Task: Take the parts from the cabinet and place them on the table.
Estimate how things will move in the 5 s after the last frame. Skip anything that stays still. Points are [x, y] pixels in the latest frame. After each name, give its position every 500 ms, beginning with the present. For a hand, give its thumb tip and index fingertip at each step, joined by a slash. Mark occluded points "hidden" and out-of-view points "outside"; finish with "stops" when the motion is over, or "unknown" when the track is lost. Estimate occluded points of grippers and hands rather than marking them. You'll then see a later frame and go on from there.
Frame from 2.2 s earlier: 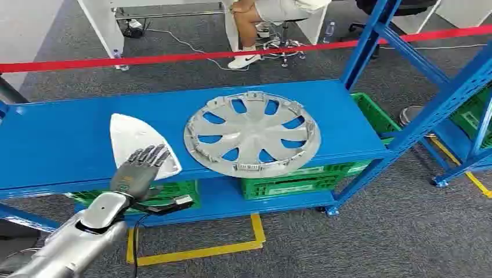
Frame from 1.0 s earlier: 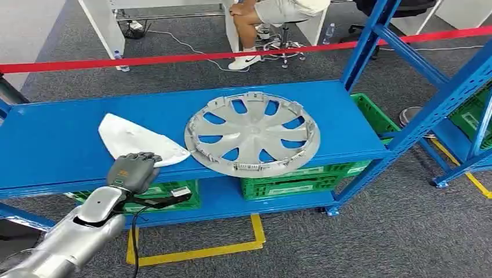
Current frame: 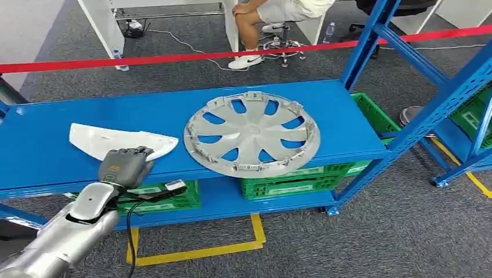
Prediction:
white triangular plastic cover: [120, 144] [102, 124] [87, 113] [85, 116] [84, 118] [81, 122] [78, 125] [75, 127] [75, 131] [76, 133] [81, 134]
left robot hand: [150, 157]/[154, 151] [139, 145]/[142, 137] [129, 135]/[129, 128] [124, 134]/[123, 127] [123, 136]/[121, 129] [119, 137]/[116, 131] [114, 139]/[111, 132] [111, 140]/[107, 133] [110, 142]/[106, 135] [110, 143]/[106, 136] [114, 144]/[110, 137]

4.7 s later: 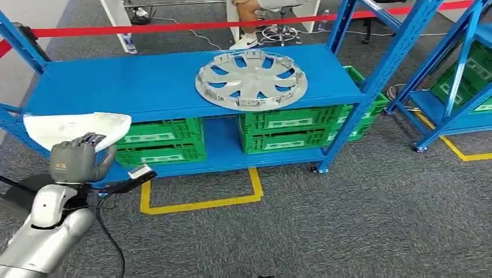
white triangular plastic cover: [76, 133] [84, 134] [98, 131] [106, 130] [105, 133] [104, 134] [104, 136] [105, 138] [111, 138] [117, 139] [120, 139]
left robot hand: [110, 143]/[106, 135] [117, 144]/[113, 137] [129, 142]/[127, 134] [137, 141]/[134, 134] [136, 143]/[133, 135] [134, 144]/[131, 136] [134, 145]/[131, 137] [134, 146]/[131, 138] [136, 145]/[133, 136] [140, 146]/[137, 137] [142, 146]/[139, 137]

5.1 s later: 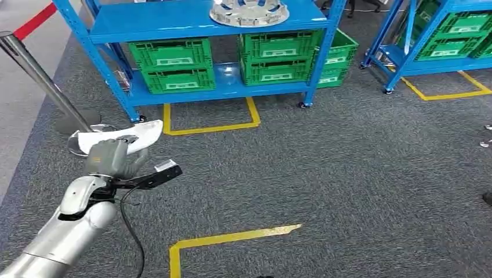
white triangular plastic cover: [120, 139] [120, 139] [119, 138] [118, 137] [117, 137] [116, 140] [119, 144] [123, 149] [128, 154] stops
left robot hand: [142, 146]/[139, 137] [141, 145]/[138, 137] [141, 145]/[137, 137] [140, 144]/[136, 136] [139, 144]/[134, 135] [139, 147]/[135, 138] [141, 151]/[138, 143] [145, 156]/[142, 148] [150, 162]/[147, 153] stops

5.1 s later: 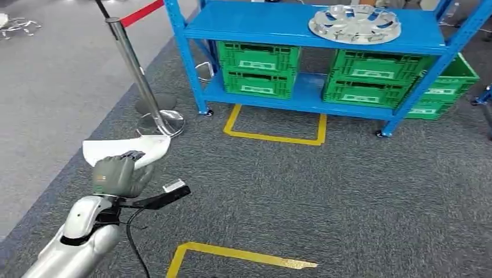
white triangular plastic cover: [126, 154] [117, 152] [108, 149] [103, 153] [106, 164] [73, 174] [45, 189] [20, 205] [0, 217] stops
left robot hand: [148, 162]/[145, 154] [139, 160]/[136, 152] [129, 158]/[127, 149] [126, 163]/[123, 154] [131, 176]/[128, 167] [104, 189]/[103, 181] [69, 205]/[67, 197] [34, 221]/[31, 214] [6, 234]/[2, 227] stops

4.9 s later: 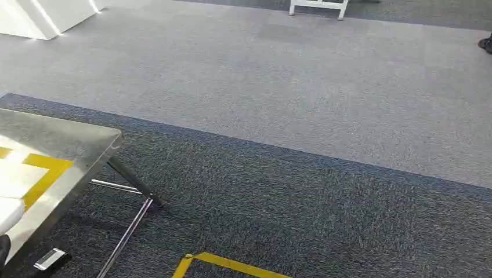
white triangular plastic cover: [0, 218] [0, 218] [167, 197] [170, 181] [174, 165] [161, 137] [164, 144] [151, 151] [133, 174] [81, 199] [75, 201]
left robot hand: [4, 234]/[0, 227] [4, 234]/[0, 227] [180, 221]/[181, 212] [185, 212]/[189, 203] [191, 202]/[198, 194] [180, 178]/[188, 170] [182, 182]/[189, 174] [170, 187]/[177, 178] [150, 202]/[155, 194] [107, 220]/[111, 212] [102, 222]/[105, 213]

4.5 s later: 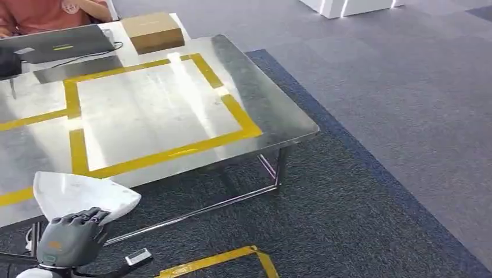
white triangular plastic cover: [81, 199] [75, 201] [69, 203] [36, 205] [6, 207] [0, 209] hidden hidden [4, 160] [38, 155] [95, 147]
left robot hand: [107, 220]/[111, 212] [102, 222]/[105, 213] [97, 224]/[99, 215] [66, 221]/[64, 213] [30, 221]/[27, 213] [15, 221]/[11, 213] outside outside [26, 174]/[24, 165] [61, 172]/[61, 164] [118, 169]/[122, 161]

